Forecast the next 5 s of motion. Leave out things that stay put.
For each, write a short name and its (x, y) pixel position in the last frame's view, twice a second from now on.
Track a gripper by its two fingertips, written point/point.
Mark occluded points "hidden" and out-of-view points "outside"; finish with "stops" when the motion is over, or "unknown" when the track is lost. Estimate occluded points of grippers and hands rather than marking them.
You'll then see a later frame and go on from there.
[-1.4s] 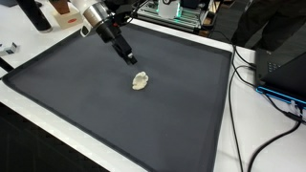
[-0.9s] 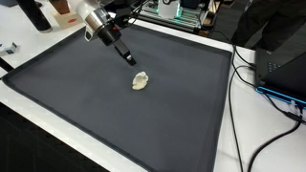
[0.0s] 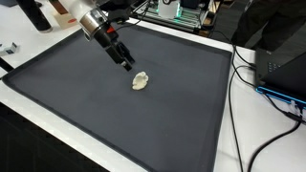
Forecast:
gripper: (134, 63)/(132, 69) (132, 63)/(130, 75) (129, 63)/(130, 78) (123, 64)/(131, 80) (123, 67)/(138, 83) (129, 71)/(148, 86) (133, 74)/(152, 89) (135, 74)/(152, 90) (138, 76)/(155, 90) (140, 76)/(157, 89) (140, 72)/(158, 84)

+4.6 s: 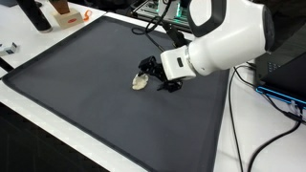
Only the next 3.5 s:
gripper: (140, 75)/(157, 88) (140, 71)/(158, 83) (138, 68)/(157, 79) (137, 68)/(157, 77) (137, 67)/(159, 75) (135, 63)/(160, 69) (133, 57)/(159, 63) (133, 52)/(160, 58)

